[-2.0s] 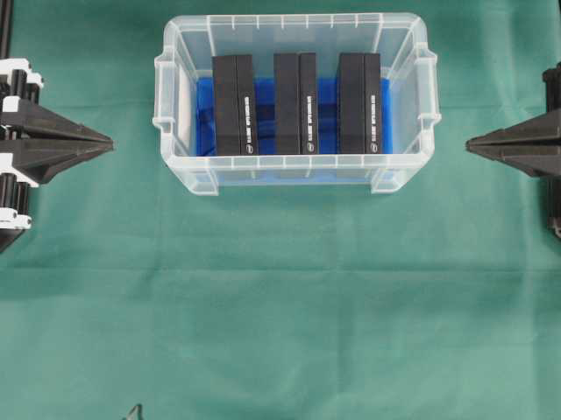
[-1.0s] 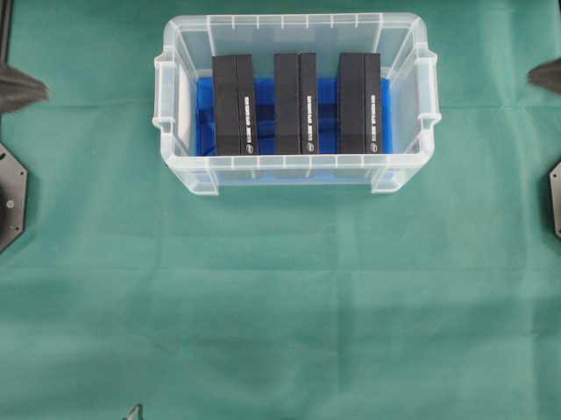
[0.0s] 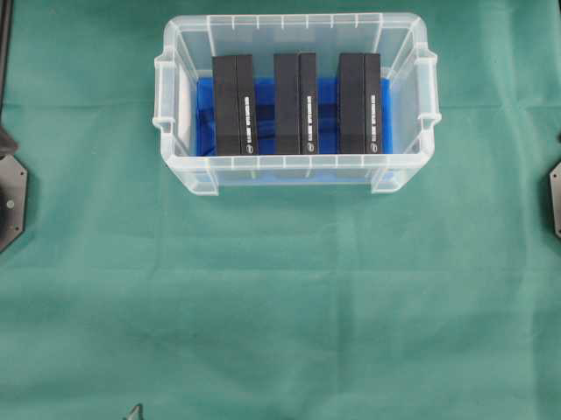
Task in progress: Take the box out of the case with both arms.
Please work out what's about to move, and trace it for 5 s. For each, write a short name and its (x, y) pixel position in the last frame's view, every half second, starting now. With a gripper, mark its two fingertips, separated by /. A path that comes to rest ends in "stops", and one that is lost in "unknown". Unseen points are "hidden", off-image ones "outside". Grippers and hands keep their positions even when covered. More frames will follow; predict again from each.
robot's left gripper: (11, 142)/(11, 148) outside outside outside outside outside outside/(24, 80) outside/(29, 76) outside/(20, 80) outside/(60, 73) (79, 52)/(155, 50)
robot's right gripper: outside outside outside outside outside (547, 43)/(549, 43) (517, 54)/outside (510, 52)/outside (509, 53)/outside (474, 46)/(548, 50) (385, 41)/(458, 40)

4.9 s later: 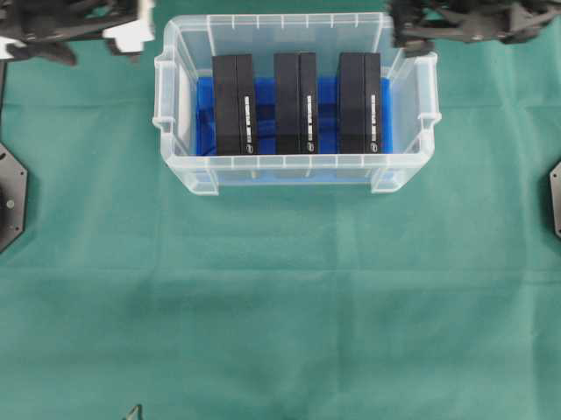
robot's left gripper: (60, 55)/(136, 53) (150, 44)/(225, 48) (188, 45)/(262, 51) (191, 48)/(264, 55) (189, 49)/(262, 57) (185, 51)/(258, 59) (183, 52)/(256, 61) (182, 53)/(255, 63) (184, 64)/(254, 73) (191, 75)/(256, 82) (194, 87)/(255, 92)
robot's right gripper: (401, 42)/(474, 42) (336, 41)/(409, 37) (326, 46)/(399, 40) (327, 46)/(399, 40) (330, 50)/(403, 44) (331, 58)/(403, 51) (336, 62)/(408, 54) (335, 62)/(408, 54) (325, 73)/(395, 65) (330, 85)/(395, 79) (332, 86)/(394, 83)

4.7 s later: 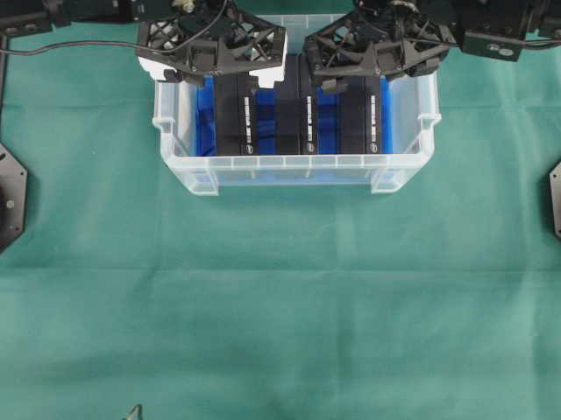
black RealSense box: (235, 115) (236, 115) (237, 115) (236, 115) (233, 115) (229, 114) (229, 102) (234, 74) (229, 51) (225, 45) (224, 45)
black RealSense box: (359, 113) (358, 113) (357, 113) (356, 112) (357, 110) (355, 110) (354, 98) (361, 64) (368, 32) (371, 24) (371, 24)
robot's left gripper: (196, 79)/(259, 85) (197, 88)/(257, 92) (200, 96)/(258, 98) (202, 98)/(248, 102) (200, 101)/(243, 104) (199, 101)/(243, 104) (207, 80)/(254, 83) (204, 45)/(257, 48) (189, 8)/(248, 11) stops
robot's right gripper: (330, 84)/(394, 79) (331, 89)/(393, 87) (326, 96)/(387, 93) (328, 96)/(382, 94) (331, 93)/(372, 94) (330, 94)/(371, 96) (331, 74)/(375, 75) (336, 32)/(387, 31) outside stops

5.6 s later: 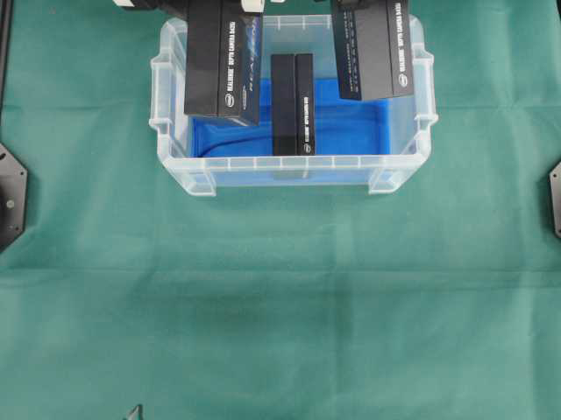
black RealSense box: (224, 45) (224, 45) (223, 63) (219, 116) (215, 201) (211, 287) (211, 290) (211, 290) (211, 289) (219, 294) (227, 299)
black RealSense box: (371, 24) (371, 24) (371, 45) (372, 102) (379, 183) (386, 265) (387, 267) (387, 267) (387, 267) (376, 284) (364, 302)
robot's left gripper: (189, 9)/(249, 13) (188, 8)/(248, 12) (187, 12)/(247, 17) (188, 87)/(250, 95) (178, 220)/(243, 227) (168, 264)/(234, 270) (168, 264)/(234, 269) (168, 264)/(234, 269) (168, 264)/(234, 269) (165, 262)/(229, 267) (192, 289)/(245, 291)
robot's right gripper: outside outside outside (340, 78)/(399, 74) (355, 209)/(416, 203) (364, 245)/(425, 239) (364, 245)/(426, 239) (364, 245)/(426, 239) (363, 245)/(425, 239) (356, 252)/(417, 245) (342, 289)/(393, 284)

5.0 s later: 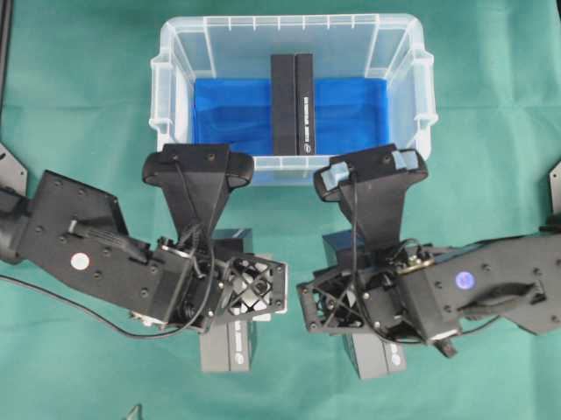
black RealSense box: (227, 299) (232, 305) (237, 311) (241, 311) (244, 305) stops
black RealSense box: (364, 303) (358, 297) (353, 292) (354, 285) (361, 275) (358, 268) stops
robot's left gripper: (193, 290)/(245, 292) (197, 300)/(243, 302) (200, 303)/(246, 305) (209, 305)/(256, 307) (202, 305)/(263, 307) (199, 299)/(260, 300) (201, 295)/(263, 296) (193, 282)/(262, 286) (162, 251)/(242, 257) (167, 236)/(248, 242) (166, 237)/(248, 243)
robot's right gripper: (342, 290)/(392, 284) (341, 293)/(387, 290) (338, 285)/(383, 282) (337, 277)/(381, 272) (344, 267)/(387, 261) (346, 265)/(407, 258) (343, 265)/(404, 259) (352, 254)/(420, 246) (361, 221)/(438, 211) (365, 216)/(445, 206) (365, 216)/(445, 206)

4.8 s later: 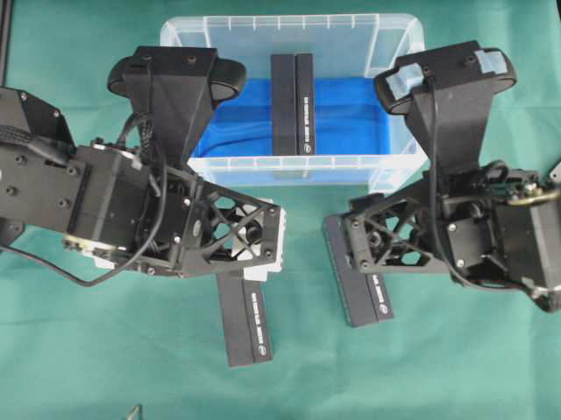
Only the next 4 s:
robot's left gripper: (166, 237)/(248, 243) (158, 236)/(240, 243) (70, 218)/(154, 226) outside/(77, 207) outside/(65, 204) outside/(64, 160) outside/(74, 94) (4, 56)/(79, 58) (7, 48)/(81, 48)
robot's right gripper: (365, 216)/(445, 206) (377, 220)/(457, 208) (461, 199)/(542, 187) (517, 181)/outside (514, 178)/outside (524, 118)/outside (515, 50)/outside (502, 23)/outside (502, 19)/outside

